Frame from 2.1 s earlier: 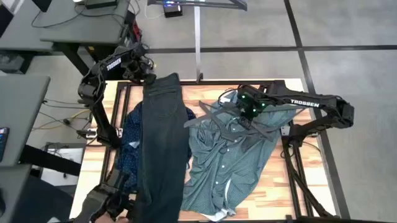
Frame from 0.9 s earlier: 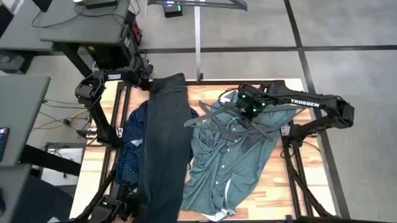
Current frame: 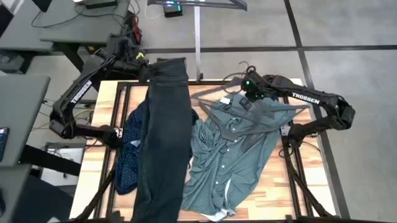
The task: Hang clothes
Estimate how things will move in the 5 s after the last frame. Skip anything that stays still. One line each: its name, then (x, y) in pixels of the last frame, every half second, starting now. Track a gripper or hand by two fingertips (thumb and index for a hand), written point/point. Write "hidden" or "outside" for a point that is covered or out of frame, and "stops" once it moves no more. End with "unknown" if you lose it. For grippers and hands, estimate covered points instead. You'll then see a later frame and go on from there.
dark jeans: (164, 141) (169, 141) (178, 143) (185, 144) (188, 145) (188, 146) (186, 150) (184, 153) (182, 156) stops
gray hanger: (234, 94) (231, 84) (220, 72) (213, 68) (214, 68) (216, 71) (216, 82) (212, 92) (208, 100) stops
left gripper: (158, 69)/(157, 71) (170, 72)/(169, 75) (187, 74)/(186, 77) (197, 77)/(196, 79) (200, 81)/(198, 82) (199, 86)/(197, 87) (197, 92)/(195, 93) (195, 94)/(193, 96) (194, 96)/(190, 99) (193, 94)/(186, 99) (192, 94)/(185, 99)
right gripper: (241, 90)/(242, 94) (234, 79)/(235, 82) (225, 73)/(226, 77) (221, 73)/(222, 77) (221, 74)/(222, 77) (223, 75)/(223, 79) (222, 81)/(223, 84) (218, 89)/(219, 93) (215, 96)/(216, 99) stops

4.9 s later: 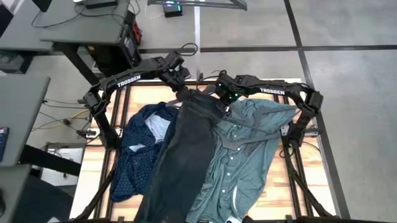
gray hanger: (208, 98) (208, 97) (207, 97) (205, 95) (201, 92) (201, 92) (200, 92) (198, 96) stops
left gripper: (192, 93)/(184, 98) (196, 99)/(188, 104) (199, 106)/(191, 110) (200, 106)/(193, 110) (197, 102)/(192, 105) (193, 96)/(190, 98) (188, 95)/(185, 97) (186, 97)/(183, 100) (190, 101)/(186, 107) stops
right gripper: (216, 94)/(217, 97) (215, 94)/(217, 97) (215, 94)/(216, 97) (211, 92)/(213, 95) (208, 90)/(209, 94) (209, 89)/(210, 92) (208, 90)/(209, 93) (207, 94)/(208, 98) stops

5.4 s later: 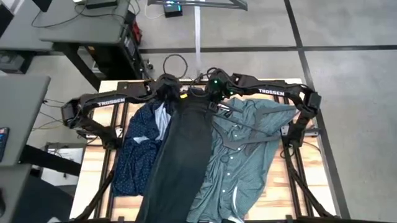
gray hanger: (198, 97) (198, 97) (198, 97) (198, 97) (198, 96) (199, 95) (199, 101) (199, 107) stops
left gripper: (190, 104)/(184, 110) (189, 102)/(185, 106) (189, 99)/(185, 102) (188, 98)/(185, 101) (187, 99)/(185, 101) (188, 99)/(186, 100) (188, 103)/(186, 104) (188, 107)/(186, 109) stops
right gripper: (207, 96)/(208, 99) (207, 96)/(208, 99) (207, 96)/(208, 99) (207, 94)/(209, 98) (207, 90)/(213, 96) (213, 85)/(222, 90) (215, 87)/(224, 90) (211, 94)/(221, 95) (207, 98)/(218, 100) (206, 105)/(213, 108) (209, 103)/(212, 104)

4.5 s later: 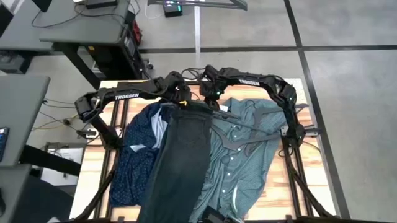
dark jeans: (179, 162) (182, 162) (193, 149) (201, 129) (208, 122) (207, 128) (189, 143) (188, 134) (193, 118) (191, 118) (189, 117)
gray hanger: (198, 109) (198, 108) (202, 97) (202, 117) (205, 128) (202, 120) (191, 92) (187, 71) (188, 57) (186, 58) (184, 56)
left gripper: (188, 110)/(186, 111) (188, 109)/(186, 111) (190, 102)/(188, 103) (190, 120)/(188, 122) (191, 129)/(189, 132) (187, 121)/(186, 123) (181, 89)/(180, 92) (178, 69)/(177, 72) (180, 57)/(179, 59) stops
right gripper: (206, 105)/(213, 108) (209, 103)/(212, 104) (223, 70)/(225, 72) (246, 37)/(247, 39) (254, 25)/(255, 28) (246, 32)/(249, 37) (253, 17)/(248, 24) (251, 20)/(247, 29) (243, 35)/(241, 45) (235, 48)/(234, 58) (233, 52)/(231, 63)

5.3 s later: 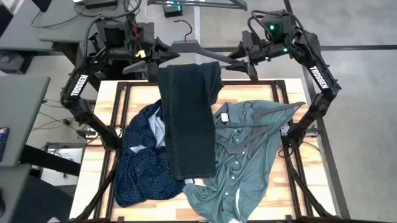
dark jeans: (190, 116) (196, 111) (203, 80) (206, 59) (204, 56) (202, 54) (201, 57) (201, 59) (205, 50) (214, 41) (212, 37)
gray hanger: (185, 55) (188, 47) (194, 19) hidden hidden hidden (200, 4) (201, 4) (194, 3) (192, 6) (190, 7)
left gripper: (180, 54)/(179, 56) (169, 48)/(167, 58) (156, 40)/(153, 53) (152, 35)/(148, 50) (152, 34)/(149, 49) (152, 33)/(149, 48) (160, 43)/(157, 56) (164, 49)/(162, 63) stops
right gripper: (228, 56)/(225, 68) (229, 52)/(227, 57) (233, 30)/(232, 32) (237, 13)/(236, 16) (235, 9)/(234, 12) (230, 5)/(229, 9) (224, 32)/(225, 40) (210, 60)/(215, 68) (213, 54)/(216, 58) (221, 41)/(223, 44) (222, 40)/(223, 42)
hand on the right: outside outside outside (292, 205)/(298, 199) (285, 194)/(293, 189) (274, 175)/(284, 170) outside (222, 216)/(231, 211) (228, 185)/(238, 181) (236, 168)/(246, 164) (238, 167)/(248, 164)

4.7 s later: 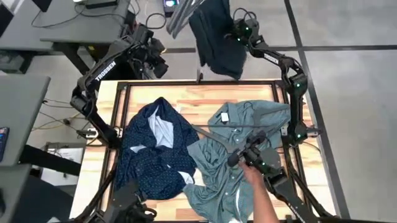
dark jeans: (218, 37) (207, 37) stops
navy dotted shirt: (155, 155) (155, 155) (155, 155) (155, 155) (155, 155) (155, 155) (160, 155) (164, 153) stops
left gripper: (166, 51)/(163, 64) (166, 51)/(163, 64) (164, 64)/(161, 77) (168, 88)/(162, 96) (172, 112)/(165, 118) (177, 138)/(170, 143) (186, 147)/(182, 151) (191, 140)/(187, 144) (177, 142)/(171, 149) (165, 153)/(157, 160) (161, 167)/(153, 175)
right gripper: (225, 36)/(226, 38) (220, 42)/(221, 45) (236, 43)/(238, 46) (241, 65)/(240, 70) (237, 93)/(234, 101) (233, 108)/(231, 117) (232, 115)/(231, 124) (233, 115)/(231, 125) (225, 121)/(224, 129) (203, 145)/(206, 152) (192, 159)/(195, 164)
hand on the right: (239, 163)/(249, 160) (238, 170)/(247, 166) (270, 201)/(282, 198) outside outside outside outside outside outside outside outside

